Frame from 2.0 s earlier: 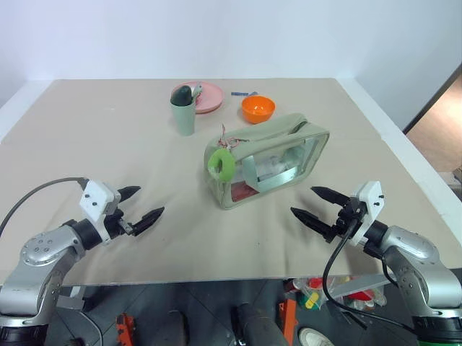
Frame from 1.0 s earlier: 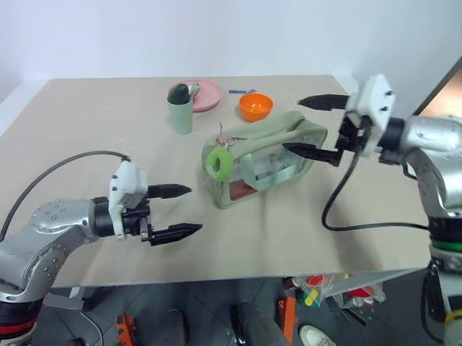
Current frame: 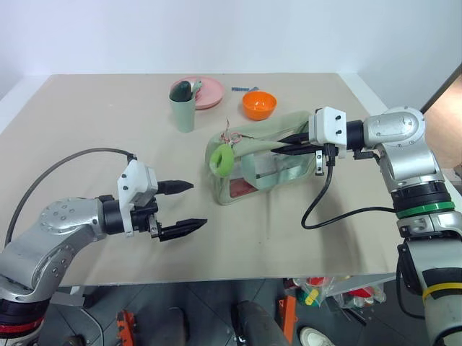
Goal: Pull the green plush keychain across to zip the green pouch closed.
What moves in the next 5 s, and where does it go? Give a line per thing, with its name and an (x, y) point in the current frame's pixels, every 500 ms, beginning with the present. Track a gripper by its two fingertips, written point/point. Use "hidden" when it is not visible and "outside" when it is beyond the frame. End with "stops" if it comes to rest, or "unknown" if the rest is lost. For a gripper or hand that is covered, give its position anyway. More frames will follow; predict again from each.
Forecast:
green pouch with clear window: (265, 156) (254, 145) (225, 163) (227, 164) (225, 164) (222, 164) (220, 164) stops
green plush keychain: (222, 160) (189, 117) (160, 149) (161, 154) (158, 151) (154, 147) (150, 143) (151, 150) (151, 150) (156, 143) (179, 114)
left gripper: (194, 186)/(208, 221) (196, 185)/(209, 219) (198, 185)/(211, 221) (196, 188)/(209, 223) (181, 177)/(198, 208) (162, 164)/(184, 191) (144, 151)/(170, 174) (162, 145)/(189, 172) (145, 143)/(172, 163) (150, 141)/(161, 148) (169, 106)/(178, 111)
right gripper: (276, 141)/(271, 151) (256, 116)/(248, 128) (219, 139)/(215, 154) (256, 102)/(241, 136) (277, 123)/(264, 146) (276, 138)/(266, 153) (274, 153)/(268, 159) (271, 154)/(265, 161) stops

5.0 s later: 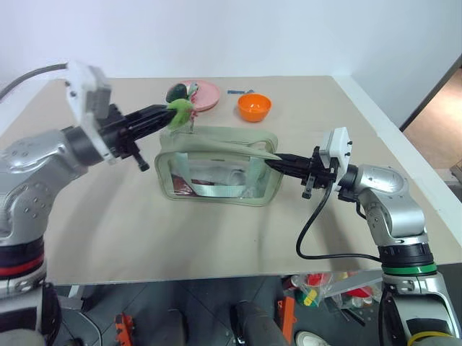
green pouch with clear window: (219, 165) (220, 167) (220, 167) (220, 166) (221, 165) (223, 165) (228, 162) (231, 160) (236, 154) stops
green plush keychain: (179, 114) (219, 121) (210, 133) (211, 137) (212, 136) (213, 135) (220, 134) (232, 125) (289, 86) (307, 142) hidden
left gripper: (169, 106)/(178, 111) (224, 123)/(232, 128) (199, 126)/(213, 158) (182, 133)/(195, 157) (170, 144)/(179, 155) (164, 151)/(171, 153) (170, 152)/(176, 154) (173, 151)/(179, 153) (177, 144)/(183, 146) (180, 142)/(187, 144) (183, 142)/(189, 144)
right gripper: (271, 154)/(264, 161) (272, 155)/(266, 161) (271, 155)/(265, 161) (270, 153)/(263, 166) (269, 150)/(262, 171) (263, 141)/(254, 173) (232, 127)/(223, 154) (239, 123)/(233, 133) (299, 79)/(292, 89) (308, 137)/(303, 142) (297, 166)/(292, 171)

